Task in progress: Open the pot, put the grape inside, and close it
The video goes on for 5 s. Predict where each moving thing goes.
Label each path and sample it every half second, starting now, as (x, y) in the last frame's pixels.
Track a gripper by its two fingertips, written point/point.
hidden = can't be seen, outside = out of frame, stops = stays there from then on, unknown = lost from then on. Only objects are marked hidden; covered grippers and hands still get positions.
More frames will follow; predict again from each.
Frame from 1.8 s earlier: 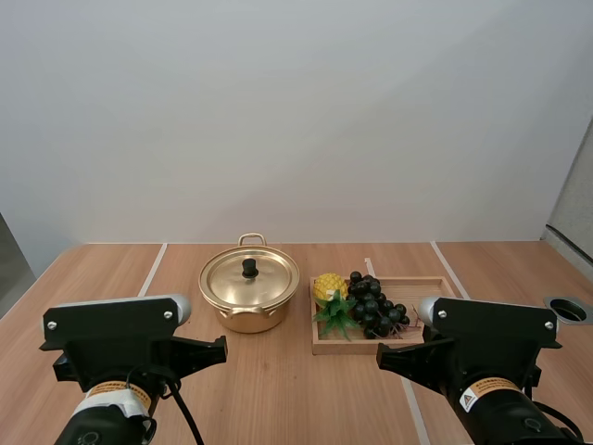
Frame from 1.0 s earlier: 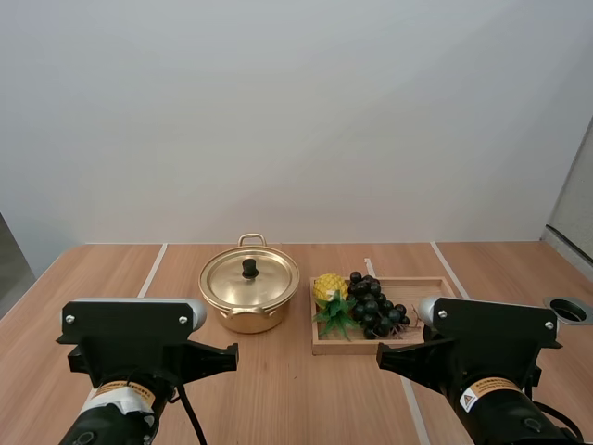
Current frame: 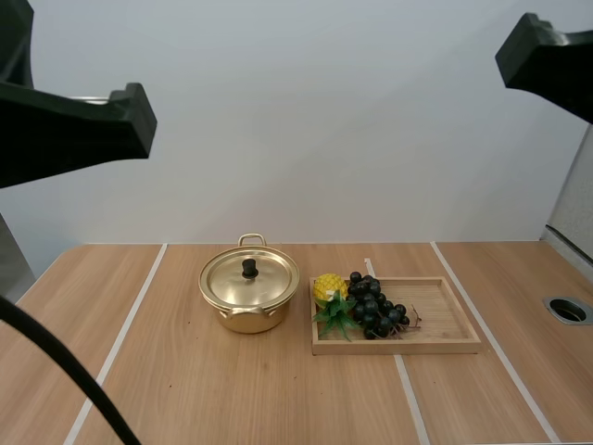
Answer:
robot's left gripper: outside outside/(75, 16) outside/(111, 48) outside/(157, 25) (151, 64)/(207, 93) (195, 124)/(235, 147) (226, 211)/(254, 236) (231, 235)/(257, 258) (235, 248)/(260, 269) (240, 250)/(264, 269) (241, 257)/(265, 276)
robot's right gripper: outside outside (507, 30)/outside (453, 52)/(533, 41) (409, 103)/(471, 80) (409, 113)/(469, 89) (409, 131)/(468, 106) (409, 133)/(468, 108) (404, 132)/(462, 108) stops

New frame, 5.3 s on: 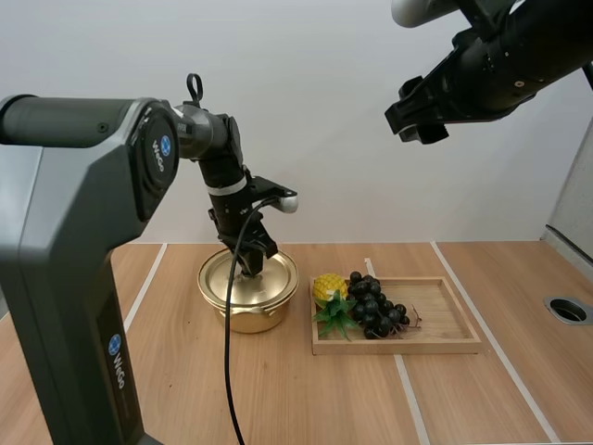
gold pot lid with black knob: (247, 277) (246, 264) (234, 122) hidden hidden hidden hidden hidden hidden hidden hidden
robot's left gripper: (247, 263)/(258, 272) (246, 251)/(255, 257) (233, 115)/(246, 125) outside outside outside outside outside outside outside outside
robot's right gripper: (400, 132)/(457, 107) (400, 132)/(457, 107) (395, 130)/(453, 108) (394, 127)/(452, 105) (381, 137)/(435, 120) (371, 203)/(414, 185) (372, 297)/(405, 274) (365, 302)/(396, 282) (358, 310)/(387, 291) (356, 319)/(385, 301) (360, 318)/(380, 306)

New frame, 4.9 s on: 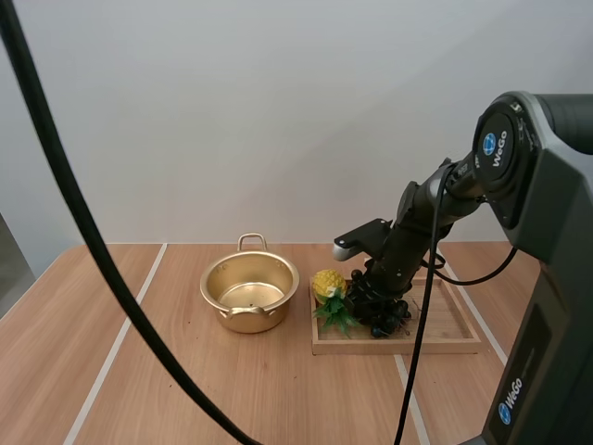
bunch of dark grapes: (377, 306) (381, 278) (386, 209) (375, 136) (331, 122) (251, 176) (237, 236) (239, 263) (242, 271) (245, 278) (248, 285)
robot's right gripper: (359, 319)/(381, 305) (363, 288)/(382, 276) (370, 220)/(391, 205) (363, 123)/(387, 108) (298, 119)/(319, 104) (220, 193)/(239, 178) (225, 252)/(240, 237) (228, 274)/(241, 259) (245, 294)/(256, 281) (256, 302)/(265, 290) (258, 304)/(267, 292)

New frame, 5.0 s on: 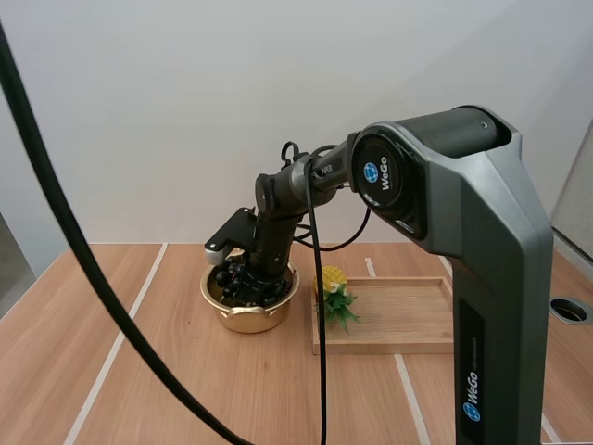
gold pot lid with black knob: hidden hidden hidden hidden hidden hidden hidden hidden (210, 40) (231, 166) (239, 221)
robot's left gripper: outside outside outside outside outside outside outside outside (202, 25)/(222, 35) (227, 156)/(241, 166) (241, 222)/(251, 231)
robot's right gripper: (258, 304)/(267, 292) (253, 313)/(273, 286) (247, 283)/(270, 256) (243, 209)/(273, 180) (274, 144)/(314, 107) (334, 81)/(358, 60) (361, 75)/(361, 75) (362, 77)/(362, 77) (365, 79)/(365, 79) (366, 81)/(366, 81) (366, 85)/(366, 85)

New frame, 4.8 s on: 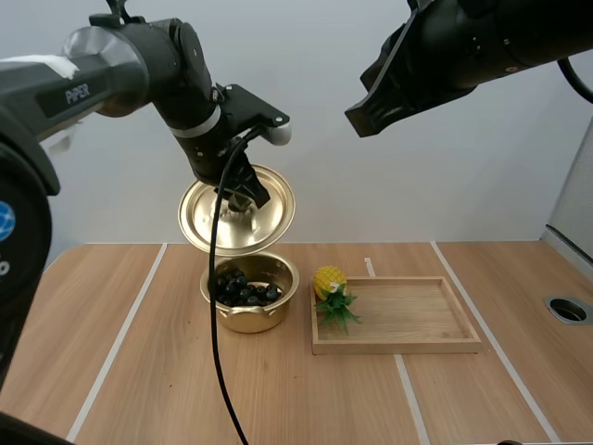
gold pot lid with black knob: (237, 210) (241, 238) (245, 265) (246, 275) (246, 275) (245, 275) (244, 273) (246, 273) stops
robot's left gripper: (235, 194)/(247, 204) (245, 244)/(254, 252) (248, 259)/(256, 267) (248, 262)/(256, 270) (248, 262)/(256, 270) (246, 262)/(253, 270) (245, 260)/(253, 268) (248, 260)/(255, 268) (249, 265)/(256, 273) (251, 265)/(258, 273) (246, 260)/(267, 280)

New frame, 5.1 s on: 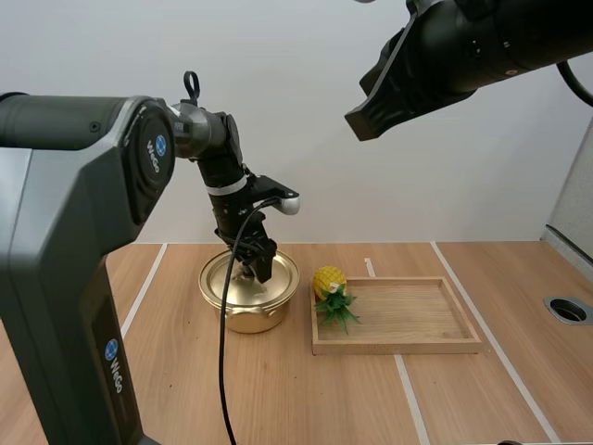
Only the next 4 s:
robot's left gripper: (245, 258)/(266, 278) (216, 154)/(242, 181) (160, 0)/(213, 40) outside outside outside outside (117, 207)/(117, 207) (160, 298)/(160, 298)
robot's right gripper: (366, 89)/(366, 89) (366, 89)/(366, 89) (370, 82)/(370, 82) outside outside outside outside (502, 185)/(502, 185) (450, 294)/(450, 294)

